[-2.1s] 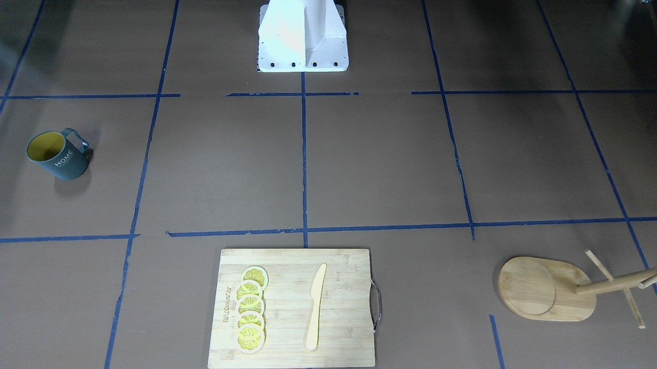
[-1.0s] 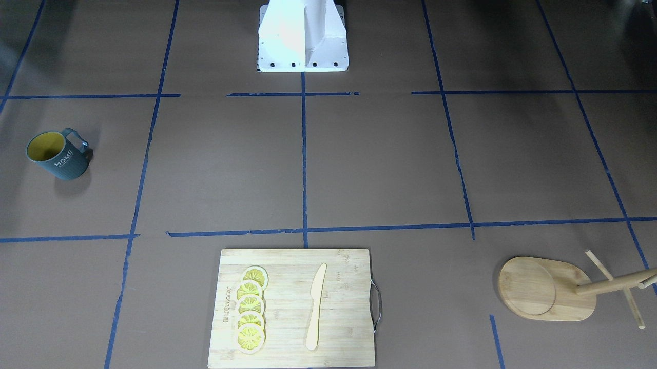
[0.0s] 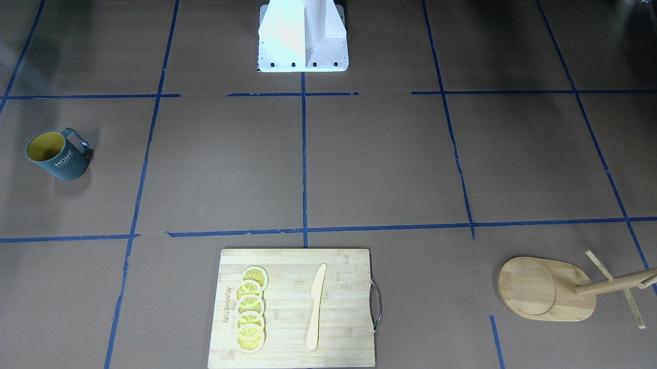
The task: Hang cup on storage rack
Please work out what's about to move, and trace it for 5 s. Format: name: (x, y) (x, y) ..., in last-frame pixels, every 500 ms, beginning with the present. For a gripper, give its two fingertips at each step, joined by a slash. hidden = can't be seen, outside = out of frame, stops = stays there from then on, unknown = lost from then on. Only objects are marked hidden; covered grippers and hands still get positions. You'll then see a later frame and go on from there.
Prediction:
blue mug with yellow interior: (59, 155) (59, 155) (59, 155) (59, 155) (57, 151) (55, 144) (79, 142) (153, 149) (226, 156) (288, 162) (310, 167)
robot's right gripper: outside outside (17, 143)/outside (34, 148)/outside (40, 152)/(6, 152) (29, 146)/(26, 146) (16, 130)/(14, 130) (57, 140)/(55, 140) (195, 149)/(193, 149) (274, 152)/(273, 152) (298, 156)/(296, 155)

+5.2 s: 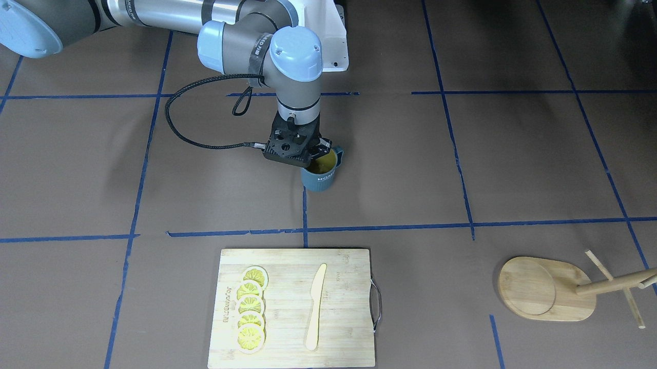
robot's left gripper: outside outside outside outside outside/(641, 109) (614, 133)/(573, 113) (500, 143)/(462, 117) (418, 152)/(389, 123) (373, 152)/(347, 126) (358, 165)/(334, 139) (347, 175)/(324, 150)
robot's right gripper: (296, 156)/(294, 156) (293, 157)/(291, 156) (301, 158)/(280, 152) (297, 148)/(259, 138) (226, 144)/(185, 134) (134, 155)/(88, 150) (10, 175)/outside outside outside outside outside

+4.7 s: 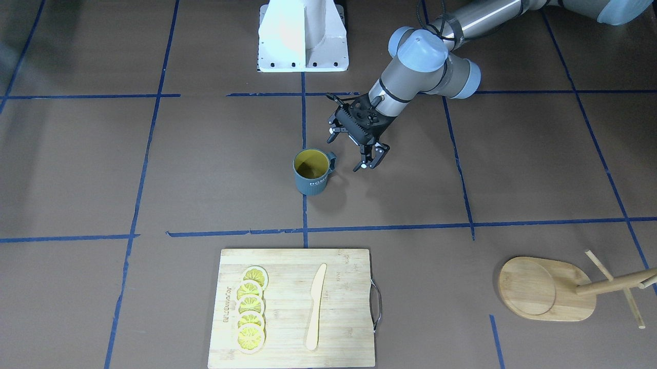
blue mug with yellow interior: (313, 171) (314, 172) (314, 173) (317, 173) (337, 179) (387, 198) (432, 225) (490, 241) (552, 256) (603, 298) (613, 300)
robot's left gripper: (355, 169)/(331, 143) (345, 177)/(323, 152) (339, 175)/(323, 157) (327, 165)/(322, 160) (348, 167)/(341, 161) (387, 178)/(380, 174) (411, 201)/(406, 198) (466, 217)/(468, 215) (513, 235)/(523, 234) (565, 281)/(578, 282) (584, 294)/(598, 295)

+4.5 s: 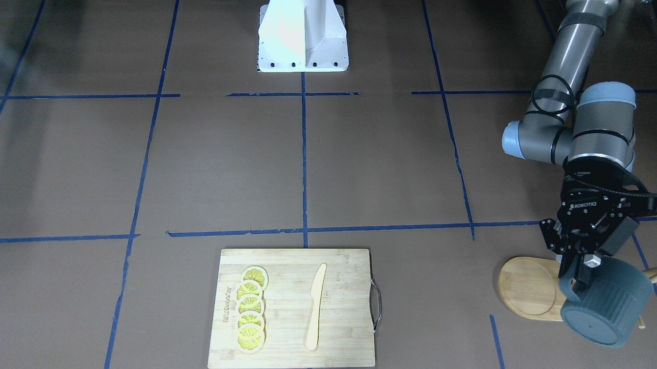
blue mug with yellow interior: (606, 300) (613, 300) (621, 300) (626, 291) (629, 279) stops
robot's left gripper: (566, 282)/(579, 282) (584, 294)/(598, 295) (589, 286)/(603, 288) (599, 268)/(613, 269) (604, 255)/(618, 256) (605, 257)/(619, 258) (600, 253)/(642, 258) (644, 241)/outside (647, 199)/outside (645, 189)/outside outside

